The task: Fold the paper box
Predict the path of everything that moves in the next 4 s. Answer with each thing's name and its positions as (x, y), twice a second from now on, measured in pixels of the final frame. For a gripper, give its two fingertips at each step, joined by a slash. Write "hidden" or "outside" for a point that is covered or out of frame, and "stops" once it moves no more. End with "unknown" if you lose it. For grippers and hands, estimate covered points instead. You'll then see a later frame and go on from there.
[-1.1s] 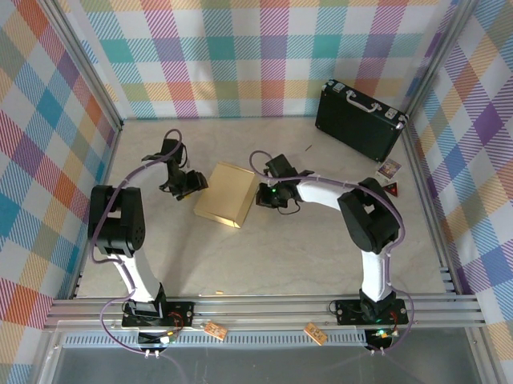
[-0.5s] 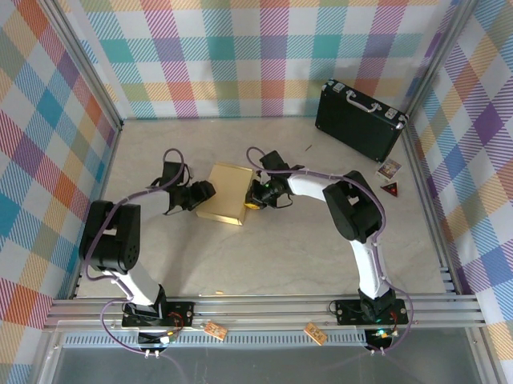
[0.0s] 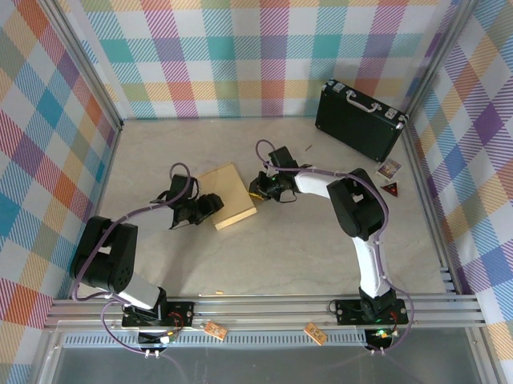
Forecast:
brown cardboard box: (225, 196) (227, 199) (228, 202) (229, 205) (228, 207) stops
robot's left gripper: (211, 213)/(222, 206) (214, 221)/(226, 214) (213, 220)/(223, 215) (200, 221)/(216, 214) (197, 197)/(208, 190) (206, 194)/(215, 187) (161, 188)/(186, 179) (155, 198)/(182, 194) (160, 185)/(187, 182)
robot's right gripper: (248, 194)/(250, 195) (264, 210)/(267, 211) (257, 225)/(260, 226) (264, 217)/(267, 218) (257, 178)/(260, 179) (244, 181)/(247, 181) (274, 178)/(290, 177) (334, 200)/(362, 197) (343, 186)/(370, 187)

